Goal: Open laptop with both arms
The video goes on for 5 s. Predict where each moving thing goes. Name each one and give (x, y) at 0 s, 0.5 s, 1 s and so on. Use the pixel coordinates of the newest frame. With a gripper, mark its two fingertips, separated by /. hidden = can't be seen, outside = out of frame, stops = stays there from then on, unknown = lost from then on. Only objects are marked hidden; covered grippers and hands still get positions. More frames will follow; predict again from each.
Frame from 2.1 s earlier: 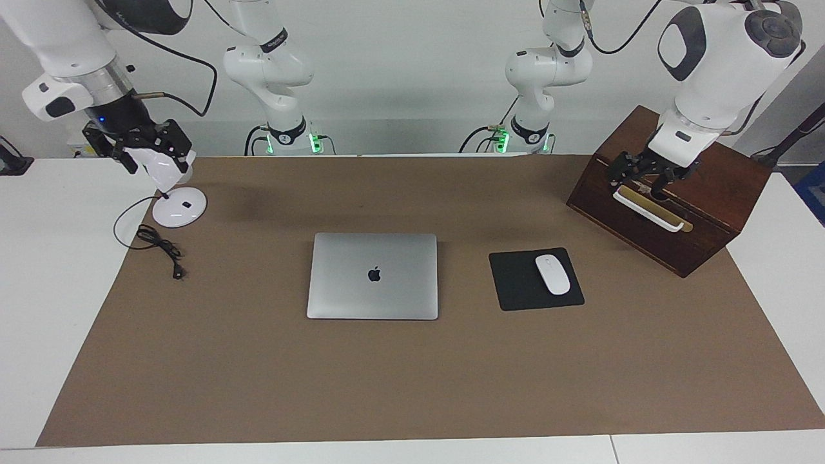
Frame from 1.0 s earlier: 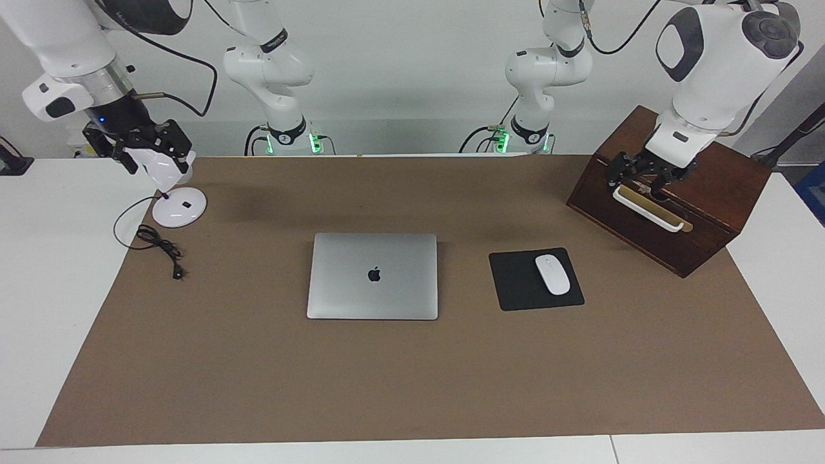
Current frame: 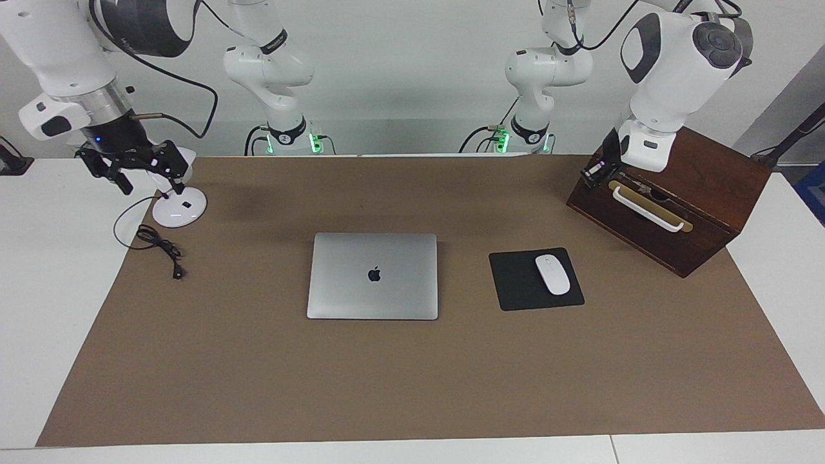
robot's left gripper: (587, 190)/(588, 190) (554, 197)/(554, 197) (538, 202)/(538, 202) (518, 211)/(518, 211) (500, 227)/(499, 227) (472, 235)/(472, 235) (464, 243)/(463, 242) (444, 240)/(444, 240) (433, 243)/(433, 243) (430, 248)/(430, 248) (430, 254)/(429, 253)
robot's right gripper: (130, 192)/(178, 192) (134, 213)/(176, 213) (155, 219)/(196, 221) (205, 232)/(242, 237) (252, 252)/(275, 258) (287, 245)/(303, 249) (324, 222)/(336, 226) (360, 199)/(367, 208) (361, 201)/(367, 212) (346, 213)/(354, 224) (344, 218)/(353, 229)

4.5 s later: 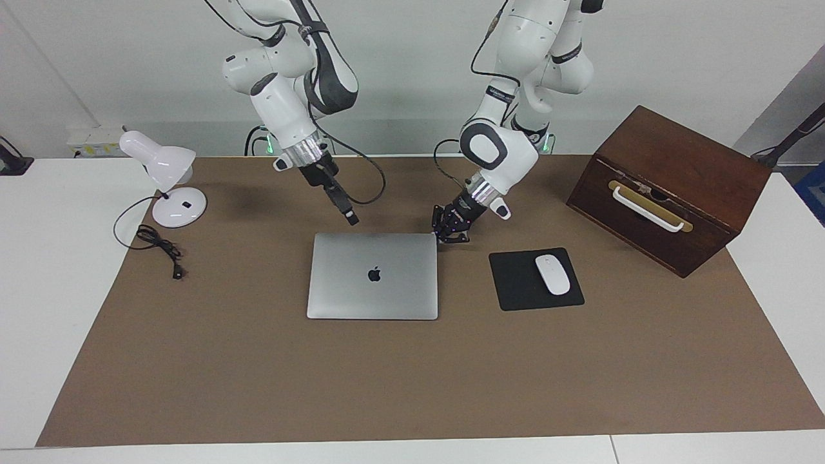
robot's right gripper: (346, 213)/(355, 224) (344, 218)/(353, 229) (345, 218)/(355, 230) (346, 219)/(356, 231) (339, 227)/(348, 239) (337, 230)/(346, 242) (332, 234)/(341, 246) (330, 236)/(338, 248) (330, 238)/(339, 249) (330, 246)/(337, 256) (329, 255)/(336, 264)

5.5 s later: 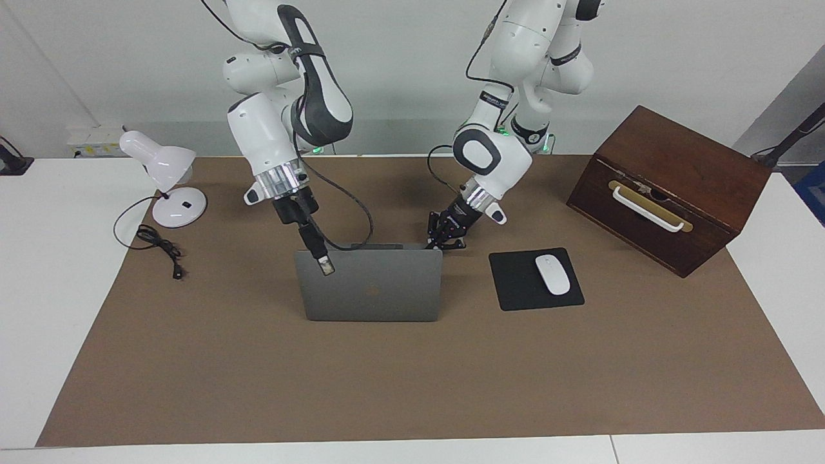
robot's left gripper: (427, 255)/(427, 255) (427, 255)/(427, 255) (427, 255)/(427, 255) (427, 255)/(427, 255) (427, 255)/(427, 255) (427, 255)/(427, 255) (427, 255)/(427, 255) (426, 256)/(426, 256) (439, 265)/(438, 265) (480, 286)/(480, 286) (513, 297)/(513, 297)
robot's right gripper: (325, 264)/(330, 273) (319, 272)/(322, 281) (317, 279)/(320, 289) (315, 290)/(318, 302) (311, 295)/(313, 307) (312, 278)/(313, 289) (292, 250)/(289, 260) (260, 234)/(259, 246) (225, 211)/(235, 219) (198, 185)/(227, 188) (169, 176)/(213, 179)

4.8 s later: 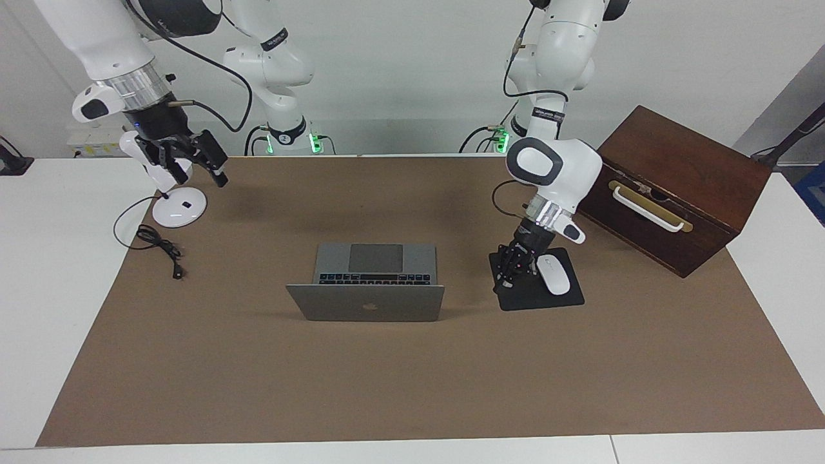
robot's left gripper: (500, 294)/(500, 294) (531, 297)/(531, 297) (575, 280)/(575, 280) (588, 234)/(588, 234) (602, 195)/(603, 195) (603, 188)/(617, 183) (597, 196)/(627, 186) (594, 206)/(626, 196) (602, 200)/(634, 190) (608, 193)/(642, 183) (605, 192)/(639, 183)
robot's right gripper: (184, 181)/(221, 184) (170, 172)/(215, 173) (153, 166)/(200, 166) (137, 163)/(186, 162) stops

